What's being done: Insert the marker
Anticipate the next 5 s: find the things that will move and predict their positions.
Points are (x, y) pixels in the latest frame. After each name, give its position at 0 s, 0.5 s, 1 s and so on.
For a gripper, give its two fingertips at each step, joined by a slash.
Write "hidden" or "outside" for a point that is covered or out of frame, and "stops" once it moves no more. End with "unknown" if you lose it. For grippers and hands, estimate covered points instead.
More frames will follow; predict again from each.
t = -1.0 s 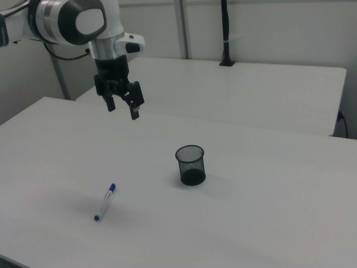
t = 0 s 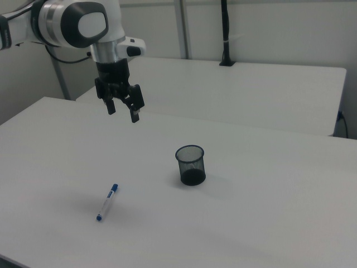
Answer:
blue and white marker: (107, 202) (107, 202) (107, 202) (107, 202) (107, 202) (104, 202) (113, 179) (144, 146) (187, 114) (192, 127) (194, 140)
gripper: (135, 121)/(114, 114) (131, 139)/(109, 133) (118, 173)/(96, 168) (117, 190)/(99, 187) (115, 191)/(104, 189) (114, 193)/(108, 192) (117, 181)/(113, 180) (152, 126)/(148, 125) (196, 99)/(192, 98) (201, 112)/(197, 111) (205, 120)/(191, 117)

